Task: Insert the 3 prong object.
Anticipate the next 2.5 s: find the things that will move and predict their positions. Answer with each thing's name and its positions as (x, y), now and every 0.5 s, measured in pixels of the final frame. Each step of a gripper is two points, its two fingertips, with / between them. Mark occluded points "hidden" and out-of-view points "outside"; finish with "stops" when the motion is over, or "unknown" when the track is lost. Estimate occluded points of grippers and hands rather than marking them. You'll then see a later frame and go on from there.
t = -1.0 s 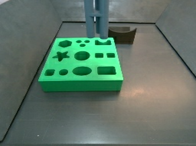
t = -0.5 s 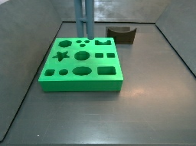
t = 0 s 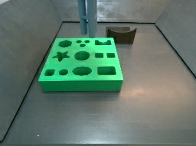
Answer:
blue three-prong object: (88, 13) (88, 12) (84, 16) (83, 19) (79, 22) (81, 28)
gripper: outside outside (92, 7)/(78, 4) (91, 12)/(77, 9) (85, 16)/(71, 12) (89, 26)/(75, 21)

